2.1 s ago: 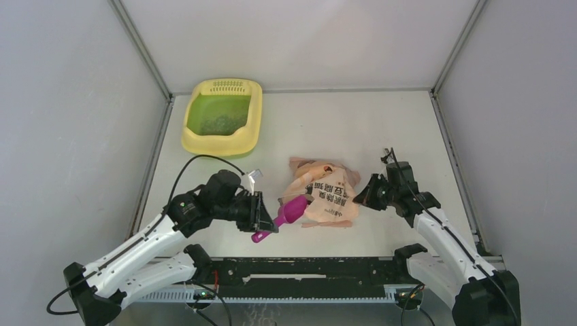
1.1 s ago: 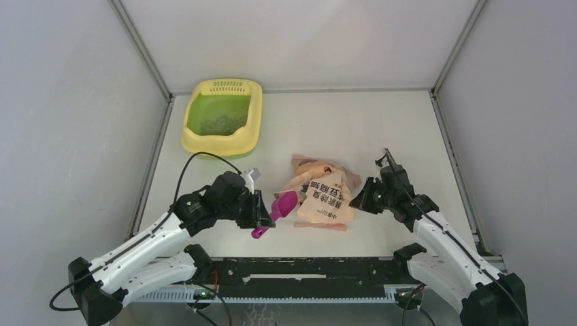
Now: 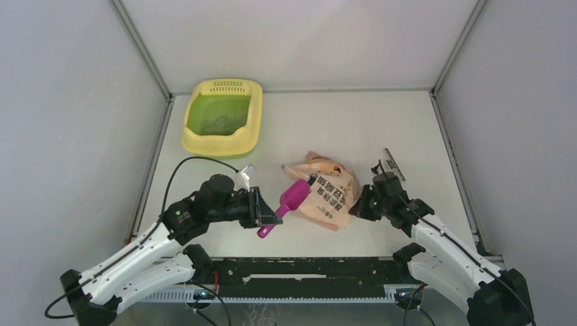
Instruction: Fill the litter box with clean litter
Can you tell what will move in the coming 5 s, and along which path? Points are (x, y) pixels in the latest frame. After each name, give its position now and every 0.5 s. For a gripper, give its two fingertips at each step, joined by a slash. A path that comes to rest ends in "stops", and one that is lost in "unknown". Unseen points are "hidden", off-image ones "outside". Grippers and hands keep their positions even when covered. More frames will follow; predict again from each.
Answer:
magenta plastic scoop: (288, 202) (278, 213) (277, 212) (275, 199) (276, 190) (281, 191) (286, 193) (285, 200) stops
robot's left gripper: (278, 222)/(282, 221) (267, 237)/(270, 236) (267, 230)/(270, 230) (260, 208)/(264, 207) (265, 206)/(269, 206) (270, 202)/(275, 202) (276, 205)/(280, 205) (275, 233)/(279, 232) (281, 232)/(284, 232) (275, 223)/(279, 223) (275, 220)/(279, 221)
robot's right gripper: (350, 212)/(350, 212) (350, 214)/(350, 214) (345, 206)/(356, 208) (347, 197)/(359, 199) (348, 199)/(360, 200) (349, 199)/(360, 200) (349, 199)/(361, 200) (348, 199)/(360, 200) (348, 196)/(361, 198) (343, 207)/(361, 209) (335, 210)/(354, 210)

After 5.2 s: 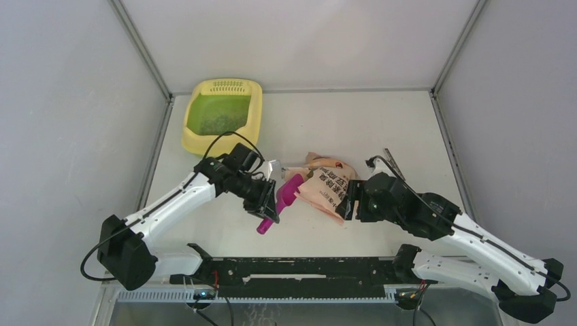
magenta plastic scoop: (284, 198) (294, 217) (301, 211) (301, 198) (294, 204) (287, 212) (285, 216) (288, 216) (294, 209) (302, 196) (310, 186)
peach printed litter bag: (326, 186) (333, 187) (335, 187) stops
robot's left gripper: (274, 220)/(278, 221) (286, 238)/(290, 239) (288, 238)/(291, 238) (291, 227)/(295, 227) (276, 238)/(278, 238) (272, 245)/(274, 246) (273, 246)/(274, 247) (274, 249)/(275, 250) (282, 236)/(283, 236) (288, 211)/(289, 210) (279, 197)/(279, 196)
robot's right gripper: (338, 209)/(357, 209) (341, 204)/(362, 203) (343, 205)/(364, 204) (345, 205)/(365, 205) (321, 205)/(339, 201) (302, 200)/(313, 193) (298, 197)/(308, 192) (296, 201)/(298, 201) (310, 193)/(311, 193) (318, 183)/(319, 183) (329, 175)/(330, 175)

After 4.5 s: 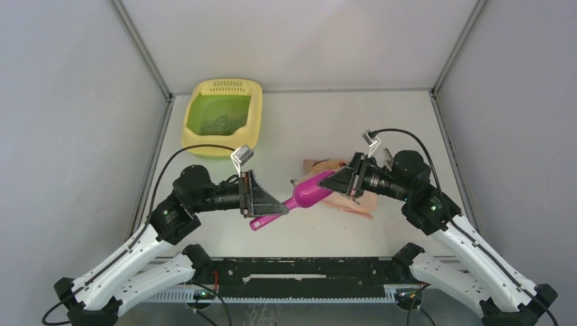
magenta plastic scoop: (303, 195) (311, 186) (312, 183) (311, 177) (312, 173) (312, 173) (311, 172) (310, 173) (310, 174) (310, 176) (304, 180)
robot's left gripper: (287, 210)/(288, 209) (279, 197)/(279, 196) (278, 193)/(280, 192) (275, 190)/(278, 190) (278, 186)/(279, 186) stops
robot's right gripper: (319, 182)/(320, 182) (329, 175)/(330, 175) (328, 175)/(329, 175) (328, 168)/(329, 168) (328, 166)/(328, 167) (329, 167)/(329, 167) (327, 167)/(327, 167) (325, 167)/(326, 168) stops

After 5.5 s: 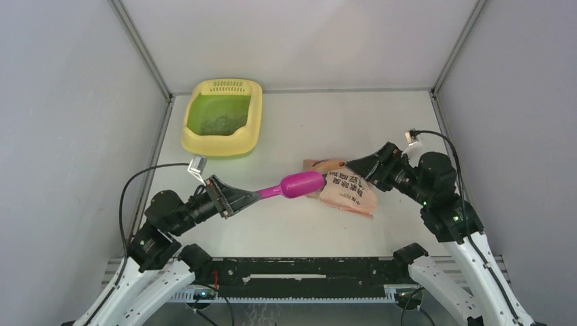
magenta plastic scoop: (294, 186) (290, 194) (292, 187) (296, 182) (300, 189) (305, 197) (315, 189) (311, 185) (307, 184) (308, 183) (315, 184)
robot's left gripper: (261, 194)/(262, 193) (262, 197)/(265, 194) (269, 188)/(273, 185) (273, 182)/(277, 180) (283, 186)/(288, 184) (289, 202)/(293, 200) (300, 193)/(304, 191) (296, 193)/(300, 190) (290, 192)/(294, 189) (291, 194)/(294, 191) (305, 194)/(309, 192)
robot's right gripper: (346, 163)/(357, 170) (351, 159)/(367, 166) (357, 146)/(373, 154) (352, 145)/(367, 151) (342, 155)/(357, 157) (341, 197)/(354, 197) (343, 201)/(356, 201) (351, 195)/(371, 199) (345, 202)/(362, 211) (345, 207)/(345, 207) (350, 211)/(350, 211)

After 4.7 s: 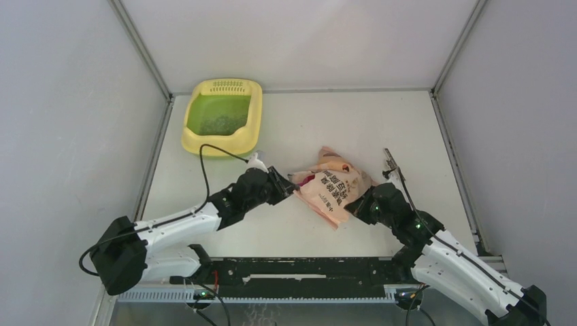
magenta plastic scoop: (308, 182) (319, 185) (320, 189) (317, 192) (313, 196) (311, 197) (313, 190) (312, 180) (302, 159) (269, 121) (226, 111)
peach printed litter bag: (333, 186) (340, 191) (341, 191) (343, 187) (344, 184) (345, 184) (346, 182) stops
robot's left gripper: (295, 190)/(299, 188) (310, 197)/(314, 195) (317, 194)/(320, 193) (306, 203)/(307, 202) (289, 212)/(291, 211) (291, 214)/(293, 214) (292, 208)/(293, 207) (290, 203)/(290, 203) (279, 188)/(279, 188) (252, 135)/(253, 133) (217, 132)/(220, 129)
robot's right gripper: (346, 208)/(346, 208) (351, 213)/(351, 213) (353, 212)/(353, 212) (359, 205)/(359, 205) (366, 200)/(366, 200) (366, 199)/(366, 199) (369, 195)/(369, 195) (371, 192)/(371, 192) stops

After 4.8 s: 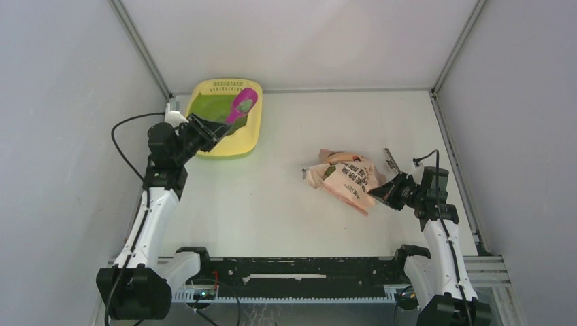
magenta plastic scoop: (241, 106) (207, 118) hidden hidden hidden (280, 139) (281, 133) (280, 135) (278, 138) (275, 141) (275, 142)
peach printed litter bag: (345, 179) (344, 178) (343, 177) (343, 174) (345, 171) (348, 168) (348, 167) (348, 168) (348, 168) (345, 177) (341, 185)
robot's left gripper: (229, 127)/(231, 124) (205, 132)/(209, 130) (204, 115)/(210, 115) (213, 114)/(219, 115) (233, 130)/(239, 130) (264, 157)/(268, 156) (277, 148)/(281, 145) (277, 142)/(283, 138) (274, 164)/(287, 155) (265, 158)/(278, 150) (252, 174)/(266, 168)
robot's right gripper: (370, 192)/(370, 192) (368, 190)/(368, 190) (367, 188)/(367, 188) (366, 186)/(366, 186) (369, 176)/(369, 176) (370, 177)/(370, 177) (370, 178)/(370, 178) (370, 178)/(370, 178) (371, 179)/(371, 179) (371, 175)/(380, 183) (380, 181)/(394, 183)

